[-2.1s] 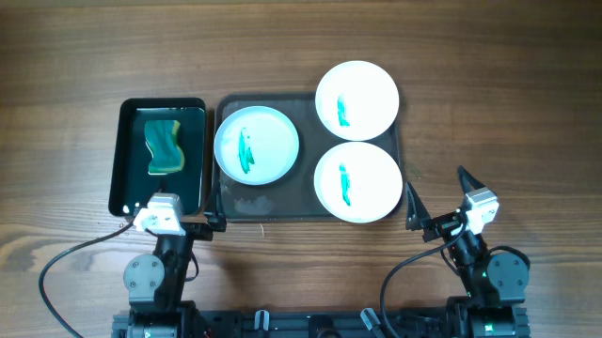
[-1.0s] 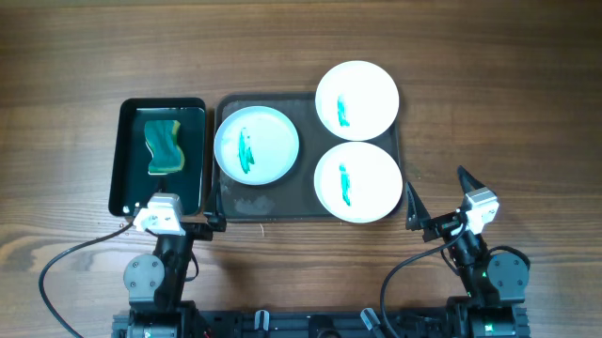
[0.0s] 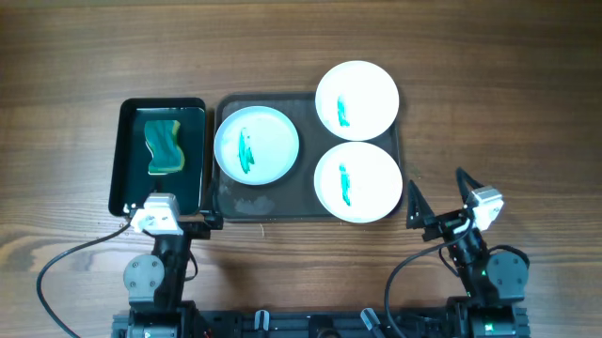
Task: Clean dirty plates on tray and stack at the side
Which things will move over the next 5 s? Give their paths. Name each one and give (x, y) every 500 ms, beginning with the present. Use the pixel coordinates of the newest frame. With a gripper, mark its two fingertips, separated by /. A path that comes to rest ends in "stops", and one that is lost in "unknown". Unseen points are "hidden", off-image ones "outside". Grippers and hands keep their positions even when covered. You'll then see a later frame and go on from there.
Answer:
green and yellow sponge: (165, 146) (165, 146) (165, 146) (165, 146) (165, 146) (165, 146) (165, 146) (165, 146) (165, 146) (166, 132) (196, 131)
robot's left gripper: (159, 180)/(209, 180) (148, 154)/(202, 152) (168, 120)/(216, 109) (148, 134)/(196, 117) (145, 137)/(193, 119) (143, 135)/(192, 121) (127, 146)/(174, 129) (146, 148)/(173, 141) (159, 151)/(176, 146) (164, 140)/(164, 140) (227, 138)/(227, 138)
robot's right gripper: (411, 183)/(456, 171) (404, 138)/(447, 133) (384, 119)/(420, 111) (308, 112)/(331, 110) (294, 130)/(308, 130) (289, 139)/(299, 138) (293, 142)/(296, 142) (292, 143)/(295, 143) (291, 143)/(295, 143) (293, 146)/(293, 146) (299, 150)/(300, 150)

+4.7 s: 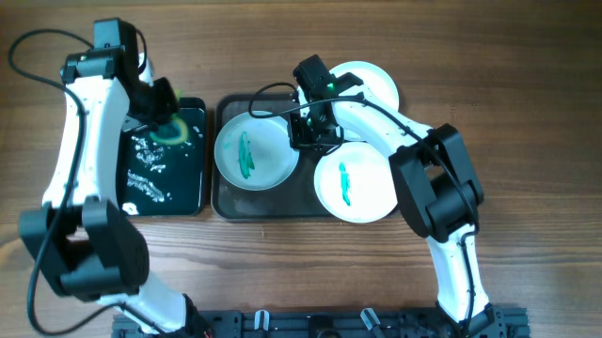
green and yellow sponge: (167, 117) (216, 140) (258, 157) (269, 153) (253, 153) (255, 147) (269, 158) (262, 148) (270, 151) (247, 134) (221, 111)
pale blue plate: (257, 150) (259, 150) (262, 150) (265, 149) (263, 151) (263, 152) (266, 151) (264, 147) (265, 149) (267, 146) (271, 142)
robot's left gripper: (172, 118)/(172, 118) (245, 147)/(245, 147) (264, 159)/(264, 159) (259, 152)/(260, 152) (281, 155)/(281, 155) (242, 149)/(242, 149) (276, 162)/(276, 162) (266, 148)/(266, 148) (258, 158)/(258, 158) (261, 146)/(262, 146) (215, 98)/(216, 98)
robot's right gripper: (295, 149)/(295, 149) (300, 150)/(300, 150) (302, 149)/(302, 149) (300, 150)/(301, 150) (301, 151)/(301, 151) (299, 151)/(300, 151) (305, 145)/(305, 145) (302, 146)/(302, 146) (302, 147)/(302, 147) (301, 147)/(302, 147) (316, 129)/(316, 129)

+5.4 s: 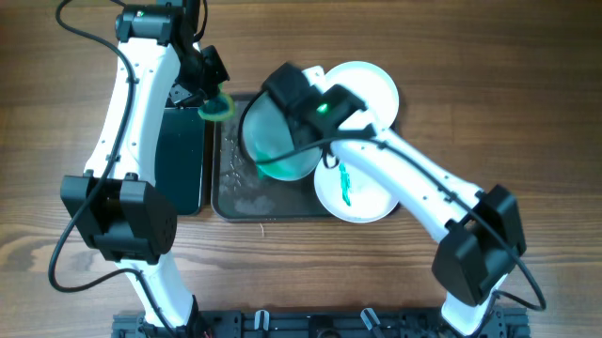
green and yellow sponge: (214, 94) (214, 94) (214, 94) (220, 95) (225, 95) (229, 96) stops
pale blue plate: (280, 136) (302, 126) (313, 115) (365, 125) (416, 135) (456, 145) stops
white plate: (357, 182) (357, 182) (357, 182) (357, 182) (357, 182) (357, 182) (357, 182) (357, 182) (357, 182) (342, 184) (306, 182)
robot's left gripper: (214, 94)/(214, 94) (214, 94)/(214, 94) (214, 94)/(214, 94) (223, 95)/(223, 95) (226, 94)/(226, 94) stops
robot's right gripper: (322, 124)/(322, 123) (331, 116)/(331, 116) (334, 109)/(335, 109) (348, 115)/(348, 115) (517, 114)/(517, 114) (489, 164)/(494, 169) (423, 161)/(434, 166) (398, 191)/(409, 192) (397, 184)/(406, 185) (397, 187)/(397, 187) (340, 172)/(341, 172)

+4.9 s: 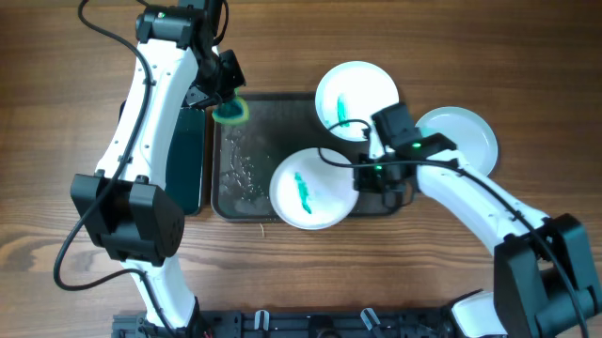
green and yellow sponge: (229, 99) (229, 100) (239, 115) (249, 133) (256, 152) (264, 171) (283, 169) (286, 165) (282, 156) (270, 160) (243, 117)
white plate: (314, 189) (282, 163) (275, 165) (272, 167) (273, 165) (274, 164) (274, 162) (272, 162) (268, 162) (266, 166) (287, 162)
robot's left gripper: (229, 97)/(229, 97) (229, 99)/(229, 99) (231, 107)/(232, 106) (257, 154)/(257, 154) (264, 174)/(264, 174) (265, 174)/(265, 174) (284, 170)/(284, 170) (265, 154)/(265, 154) (286, 160)/(287, 160) (256, 166)/(256, 166) (240, 101)/(240, 101)
robot's right gripper: (353, 180)/(353, 180) (320, 166)/(324, 167) (310, 164)/(317, 165) (311, 167)/(311, 167) (310, 164)/(314, 166) (310, 158)/(311, 158) (312, 157)/(313, 157) (308, 159)/(308, 159) (305, 162)/(306, 162) (303, 164)/(303, 164) (324, 166)/(324, 166)

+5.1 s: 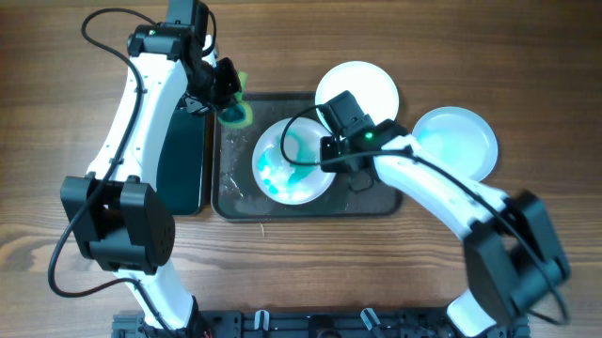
green and yellow sponge: (234, 100) (236, 101) (237, 101) (237, 101) (237, 101) (237, 101) (237, 101) (237, 101) (239, 102) (244, 103) (248, 104)
white plate: (294, 161) (314, 129) (326, 109) (376, 123) (426, 136) (455, 145) stops
white plate: (357, 100) (357, 100) (357, 100) (357, 100) (357, 100) (357, 100) (357, 100) (355, 105) (346, 118) (330, 131) (315, 145)
robot's right gripper: (337, 156)/(338, 156) (366, 120)/(367, 120) (357, 112)/(357, 112) (408, 112)/(409, 112) (509, 154)/(509, 154) (496, 153)/(505, 161) (397, 90)/(413, 90) (395, 98)/(398, 98) (379, 118)/(379, 118) (345, 147)/(347, 148) (335, 150)/(343, 152)

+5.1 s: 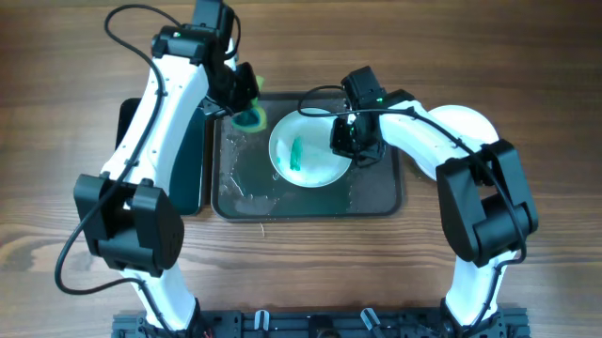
green and yellow sponge: (249, 104) (263, 113) (266, 114) (275, 128) (295, 151) (304, 154) (294, 144) (301, 145) (309, 145) (293, 128) (274, 111)
white plate: (311, 147) (311, 147) (309, 148) (304, 148) (304, 147) (302, 145) (299, 141) (298, 141) (297, 141) (299, 145) (301, 148)
robot's left gripper: (250, 106)/(250, 106) (263, 114)/(264, 114) (264, 114)/(264, 114) (276, 128)/(276, 128) (293, 157)/(293, 157) (299, 149)/(299, 149) (307, 148)/(307, 148) (272, 146)/(272, 146) (321, 157)/(321, 157) (265, 148)/(265, 148) (246, 96)/(246, 96)
robot's right gripper: (335, 152)/(340, 154) (349, 134)/(357, 137) (349, 149)/(357, 151) (342, 149)/(343, 149) (342, 148)/(342, 148) (339, 147)/(339, 147) (338, 149)/(339, 149) (334, 150)/(334, 150) (336, 149)/(337, 149) (334, 148)/(334, 148) (357, 133)/(357, 133)

